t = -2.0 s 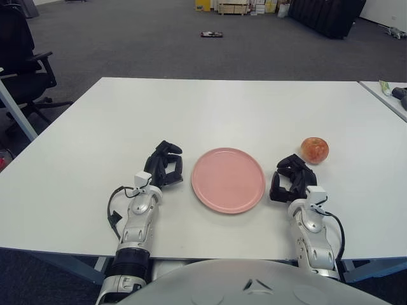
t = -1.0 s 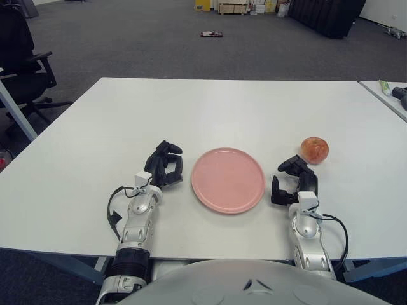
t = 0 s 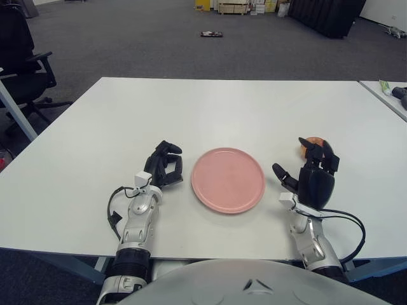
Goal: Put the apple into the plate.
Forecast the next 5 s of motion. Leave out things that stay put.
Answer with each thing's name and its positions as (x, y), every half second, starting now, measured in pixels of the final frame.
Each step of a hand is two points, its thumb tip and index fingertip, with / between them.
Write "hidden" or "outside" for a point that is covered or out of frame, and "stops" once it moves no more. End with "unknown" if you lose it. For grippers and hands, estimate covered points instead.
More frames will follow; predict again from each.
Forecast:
right robot hand: (274, 165)/(299, 138) (283, 158)/(326, 126) (293, 149)/(349, 121) (299, 140)/(356, 117) (295, 137)/(348, 116) (290, 136)/(333, 113) (288, 137)/(319, 115) (291, 137)/(319, 118) (296, 138)/(326, 122) (302, 139)/(336, 126) (307, 140)/(343, 130)

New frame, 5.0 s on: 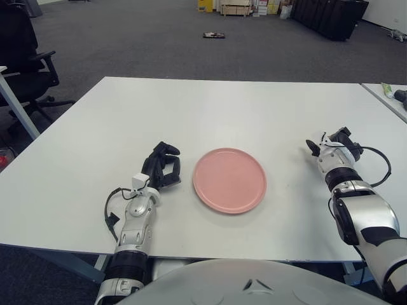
red apple: hidden hidden (333, 150) (333, 152) (334, 155) (334, 157) (333, 158) (331, 158) (319, 154) (297, 146) (273, 131)
left robot hand: (177, 158)/(179, 153) (176, 157)/(179, 152) (176, 157)/(178, 152) (175, 157)/(177, 152) (174, 157)/(177, 153) (171, 157)/(174, 152) (169, 156)/(171, 151) stops
right robot hand: (307, 140)/(343, 130) (307, 141)/(343, 130) (307, 143)/(342, 132) (308, 145)/(338, 136) (313, 148)/(341, 141) (315, 149)/(343, 144) (315, 150)/(341, 145) (313, 151)/(338, 143) (300, 150)/(323, 138) (280, 147)/(298, 129) (256, 136)/(271, 114)

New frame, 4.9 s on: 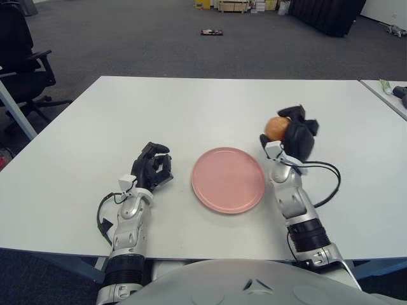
red apple: (279, 130) (252, 133) (237, 147) (232, 162) (234, 171) (235, 175) (234, 177) (225, 174) (220, 171) (222, 172) (231, 174)
right robot hand: (261, 135)/(278, 113) (236, 142)/(246, 115) (226, 161)/(224, 132) (224, 178)/(216, 151) (228, 188)/(218, 163) (230, 193)/(220, 166) (230, 200)/(217, 157) (234, 197)/(219, 136) (256, 175)/(262, 103) (294, 153)/(325, 97) (317, 147)/(321, 136)

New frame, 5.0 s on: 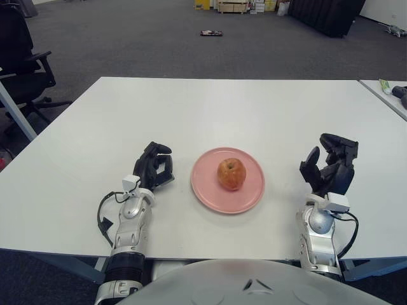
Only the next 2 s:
right robot hand: (317, 147)/(321, 136) (294, 154)/(299, 151) (287, 162)/(291, 159) stops

